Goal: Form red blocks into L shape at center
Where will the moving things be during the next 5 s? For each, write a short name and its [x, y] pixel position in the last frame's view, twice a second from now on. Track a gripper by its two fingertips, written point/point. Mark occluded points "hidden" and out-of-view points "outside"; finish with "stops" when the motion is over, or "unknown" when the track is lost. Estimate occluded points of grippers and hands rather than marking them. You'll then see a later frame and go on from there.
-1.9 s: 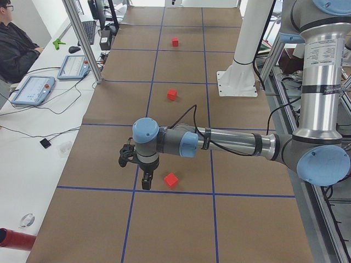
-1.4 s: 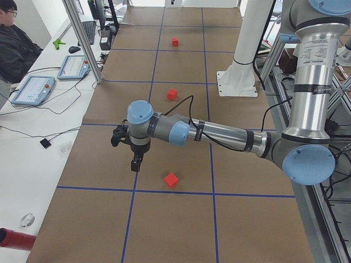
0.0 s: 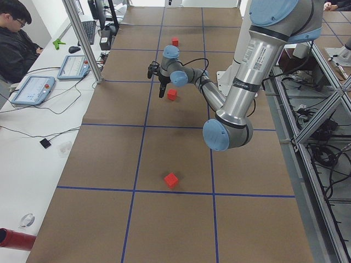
red block: [172, 95] [172, 95] [172, 95] [171, 92] [168, 88] [166, 83] [164, 80] [162, 79] [162, 79] [163, 80] [164, 81]
robot's left gripper: [160, 98]/[162, 87] [169, 92]/[172, 82] [169, 96]/[173, 87] [172, 99]/[175, 90] [172, 97]/[174, 91] [169, 89]/[171, 84] [163, 81]/[164, 76] [162, 80]/[163, 75] [163, 81]/[164, 77] [165, 82]/[165, 77] [165, 82]/[166, 74]

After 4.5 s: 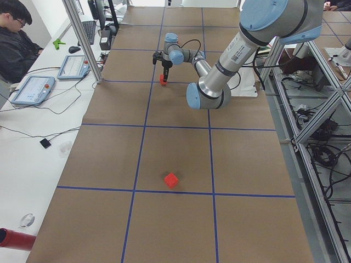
red block: hidden hidden hidden hidden [175, 42] [175, 42] [175, 42] [174, 42] [174, 42] [172, 45] [171, 48]
robot's left gripper: [165, 82]/[165, 77] [165, 82]/[166, 74] [157, 74]/[158, 66] [147, 84]/[150, 74] [145, 88]/[148, 79] [145, 88]/[148, 79] [145, 90]/[149, 80] [146, 90]/[149, 80] [147, 91]/[150, 81] [147, 96]/[150, 86] [147, 104]/[150, 93]
robot's right gripper: [170, 5]/[171, 2] [170, 5]/[171, 2] [170, 11]/[169, 7] [168, 26]/[167, 22] [171, 37]/[170, 32] [175, 42]/[174, 36] [176, 43]/[175, 37] [176, 43]/[176, 39] [175, 43]/[175, 40] [171, 47]/[170, 44] [177, 60]/[176, 56]

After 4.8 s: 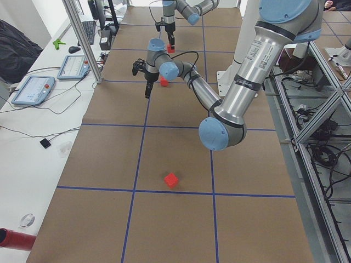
robot's left gripper: [147, 100]/[150, 90] [148, 109]/[150, 98] [148, 111]/[151, 100] stops
robot's right gripper: [175, 54]/[173, 50] [178, 70]/[178, 66] [177, 77]/[177, 73] [175, 81]/[175, 77] [173, 81]/[173, 77] stops

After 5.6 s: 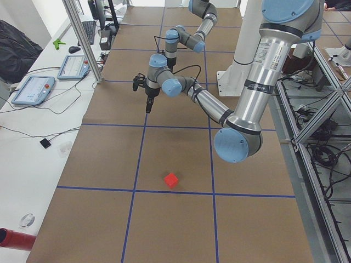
robot's left gripper: [148, 113]/[150, 102] [150, 121]/[154, 110] [159, 142]/[163, 129] [166, 162]/[172, 148] [168, 176]/[172, 161] [172, 184]/[167, 168] [169, 187]/[161, 172] [168, 190]/[159, 175] [169, 189]/[161, 174] [173, 188]/[165, 174] [174, 189]/[167, 175]
robot's right gripper: [169, 81]/[170, 74] [161, 70]/[163, 63] [154, 49]/[155, 43] [153, 42]/[154, 35] stops

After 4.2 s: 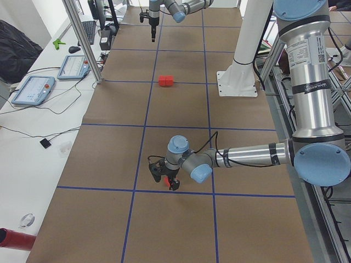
red block: [171, 180] [171, 181] [171, 181] [172, 182] [166, 174] [161, 167] [156, 152] [152, 129] [148, 107] [154, 97] [159, 92]
robot's left gripper: [171, 188]/[163, 174] [174, 188]/[166, 174] [175, 189]/[167, 176] [174, 190]/[168, 178] [172, 186]/[167, 178] [167, 178]/[162, 170] [153, 158]/[148, 150] [142, 131]/[136, 126] [149, 109]/[142, 106] [163, 100]/[156, 98] [163, 96]/[156, 95]

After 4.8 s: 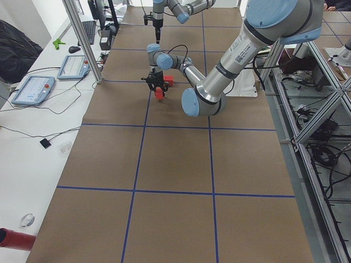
red block: [160, 93] [158, 90] [156, 87] [156, 86] [158, 86] [159, 85] stops
robot's left gripper: [164, 97]/[157, 96] [162, 94]/[155, 94] [161, 91]/[153, 90] [160, 88]/[153, 88] [162, 88]/[155, 88] [164, 89]/[157, 88] stops

